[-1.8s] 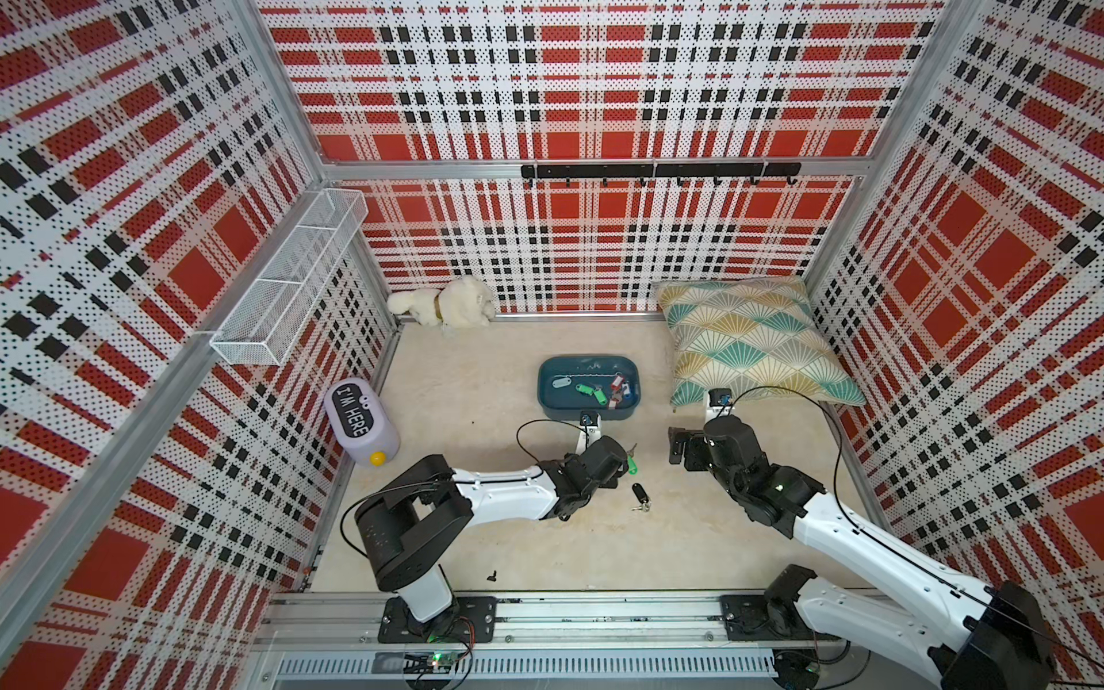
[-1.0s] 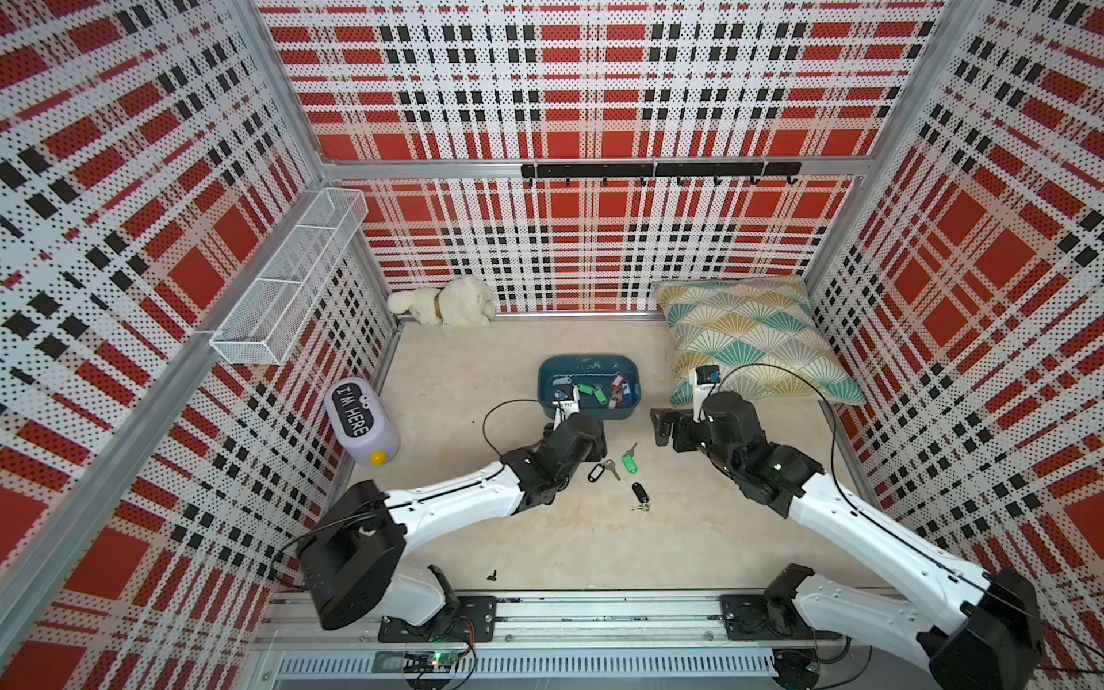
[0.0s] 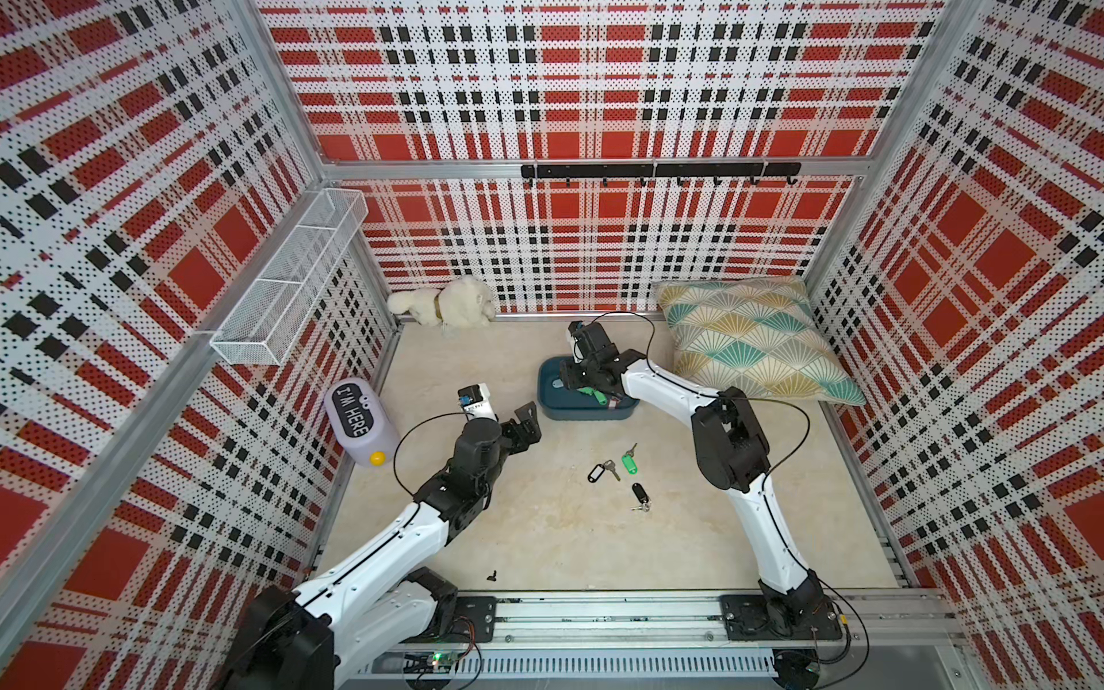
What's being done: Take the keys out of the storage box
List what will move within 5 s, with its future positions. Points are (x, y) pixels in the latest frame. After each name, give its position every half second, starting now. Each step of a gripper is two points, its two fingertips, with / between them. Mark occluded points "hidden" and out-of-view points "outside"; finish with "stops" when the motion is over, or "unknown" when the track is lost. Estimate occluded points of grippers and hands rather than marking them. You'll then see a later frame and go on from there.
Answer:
robot's right gripper: (558, 375)/(576, 371) (560, 377)/(572, 375) (573, 391)/(590, 387) (591, 382)/(614, 381) (598, 382)/(621, 382) (595, 377)/(614, 378) (583, 375)/(595, 375) (599, 370)/(620, 368) (602, 376)/(619, 375) (604, 374)/(611, 374) (608, 369)/(610, 369)

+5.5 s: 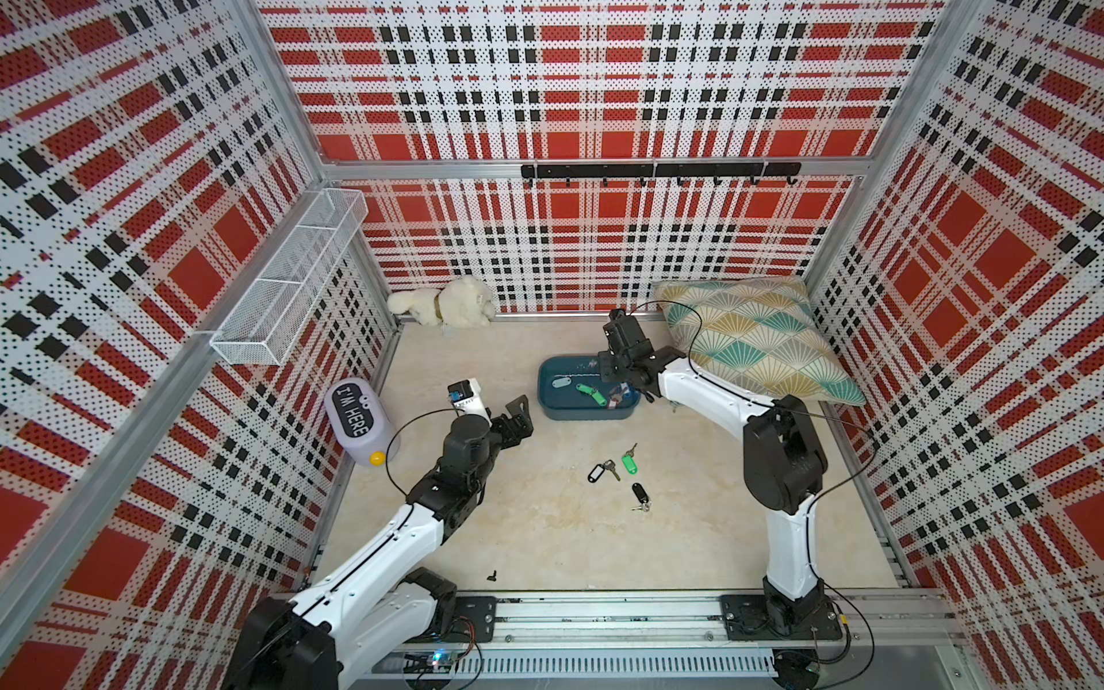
key with red tag: (621, 388) (609, 500) hidden hidden hidden (650, 552) stops
robot's left gripper: (488, 411)/(525, 398) (505, 409)/(543, 399) (540, 396)/(581, 389) (564, 385)/(606, 380) (576, 368)/(617, 365) (594, 364)/(630, 364) (559, 374)/(587, 370) (566, 375)/(587, 373) (575, 373)/(576, 373) (578, 365)/(579, 365) (578, 376)/(579, 376)
robot's right gripper: (609, 360)/(611, 360) (604, 474)/(606, 472) (644, 538)/(646, 537) (647, 539)/(650, 538) (628, 509)/(669, 495) (689, 459)/(738, 458) (686, 457)/(735, 456) (682, 458)/(731, 456) (682, 459)/(731, 457) (678, 457)/(726, 455) (672, 450)/(720, 448)

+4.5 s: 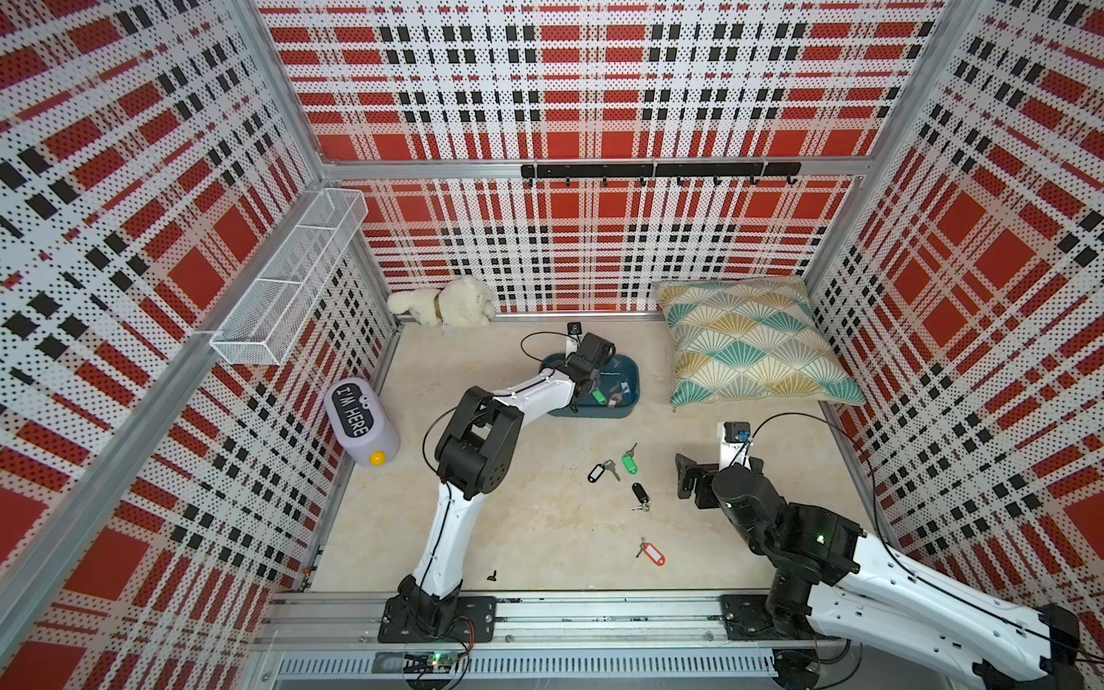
robot's left gripper: (577, 367)/(578, 367) (577, 372)/(578, 372) (584, 475)/(585, 475) (604, 499)/(605, 499) (590, 497)/(619, 497) (515, 426)/(547, 412) (483, 424)/(512, 407) (481, 426)/(510, 410) stops
robot's right gripper: (678, 457)/(726, 455) (672, 451)/(720, 449) (671, 429)/(719, 430) (671, 431)/(718, 432) (668, 439)/(714, 437) (593, 428)/(624, 405) (572, 405)/(588, 385) (572, 415)/(581, 400) (565, 403)/(566, 400) (559, 401)/(561, 399) (558, 415)/(561, 409)

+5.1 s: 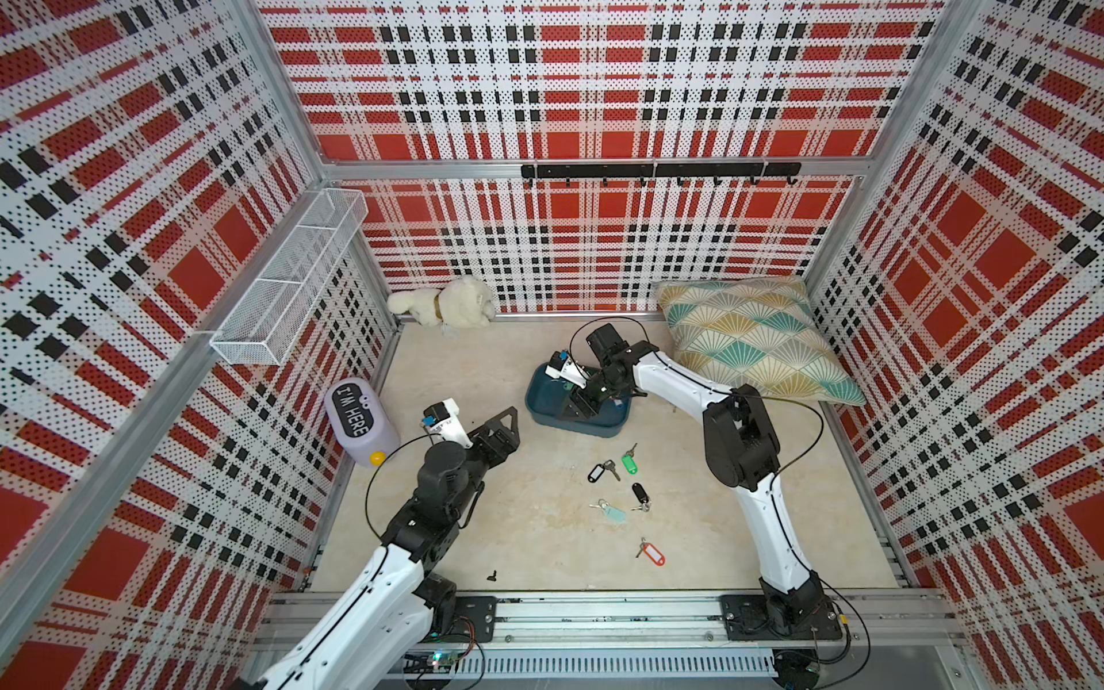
key with green tag: hidden (571, 386) (571, 386) (569, 388) (568, 393) (566, 393) (565, 393) (564, 392) (572, 402) (583, 417) (598, 523)
robot's left gripper: (488, 427)/(515, 410) (517, 382)/(548, 368) (518, 389)/(548, 376) (531, 402)/(560, 389) (507, 392)/(536, 376) (496, 400)/(526, 384) (493, 402)/(524, 386) (491, 402)/(522, 386) (488, 398)/(519, 382) (498, 402)/(530, 388) (526, 410)/(560, 401)
robot's right gripper: (559, 417)/(564, 406) (599, 401)/(632, 389) (606, 411)/(639, 410) (598, 395)/(629, 395) (601, 386)/(632, 380) (572, 388)/(590, 381) (576, 391)/(588, 387) (578, 391)/(581, 390) (577, 386)/(579, 385) (583, 390)/(584, 389) (605, 521)/(606, 519)

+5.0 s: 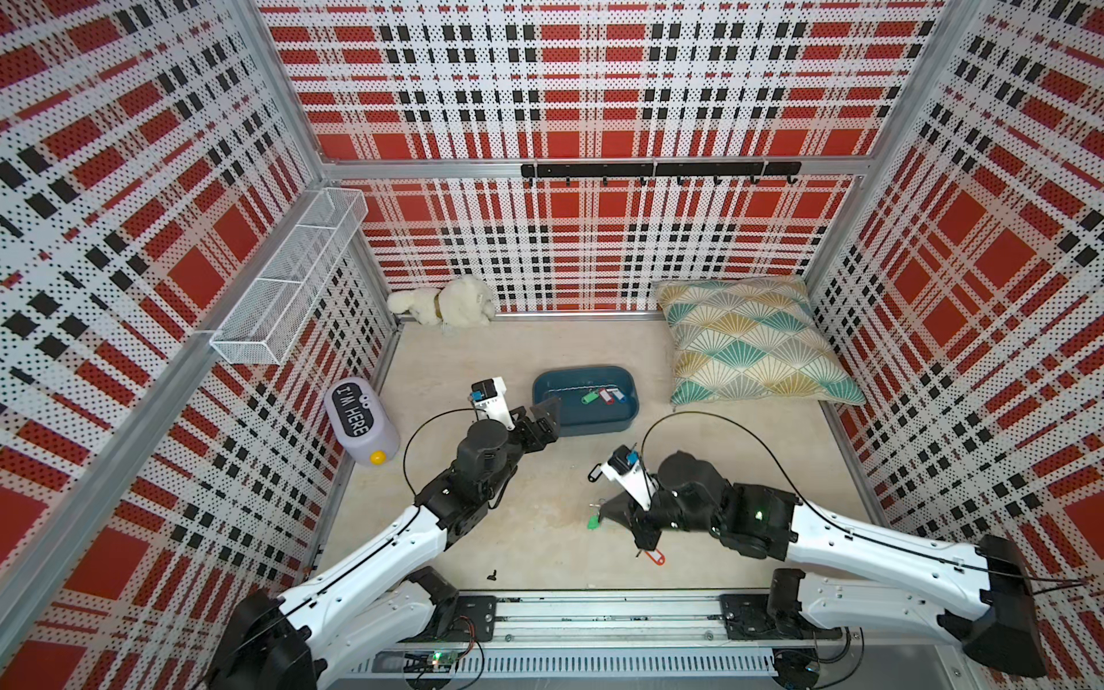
key with green tag: (595, 519) (611, 552) stops
robot's left gripper: (524, 410)/(558, 400) (538, 414)/(573, 406) (549, 400)/(587, 395) (579, 376)/(615, 374) (589, 388)/(618, 386) (587, 396)/(611, 394) (601, 391)/(601, 391) (600, 371)/(601, 370) (590, 385)/(608, 384) stops
robot's right gripper: (603, 511)/(604, 509) (617, 549)/(619, 548) (608, 543)/(634, 523) (660, 458)/(706, 448) (701, 433)/(753, 435) (707, 433)/(762, 434) (711, 430)/(767, 431) (713, 432)/(767, 435) (709, 436)/(762, 438) stops

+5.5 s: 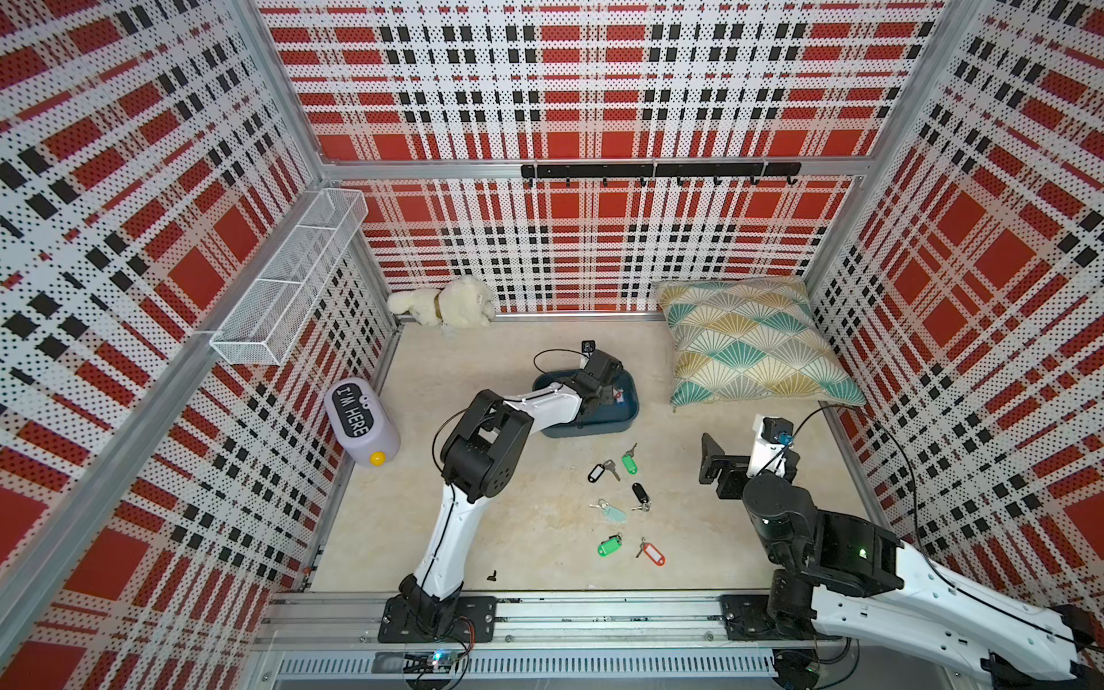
key with red and white tag: (614, 395) (614, 395) hidden hidden hidden hidden hidden hidden hidden hidden (568, 473)
robot's left gripper: (595, 386)/(596, 386) (593, 376)/(605, 375) (592, 380)/(607, 380) (601, 380)/(602, 380) (603, 375)/(604, 375) (603, 367)/(604, 366) (581, 381)/(582, 381) (569, 453)/(570, 453) (571, 457)/(572, 457) (556, 462)/(570, 459) (503, 417)/(540, 402)
robot's right gripper: (704, 436)/(757, 438) (709, 438)/(761, 441) (710, 439)/(762, 442) (709, 439)/(761, 442) (710, 439)/(762, 442) (713, 439)/(765, 443) (695, 446)/(746, 446) (661, 433)/(712, 428) (655, 430)/(706, 425) (650, 437)/(700, 432) (606, 415)/(649, 407)

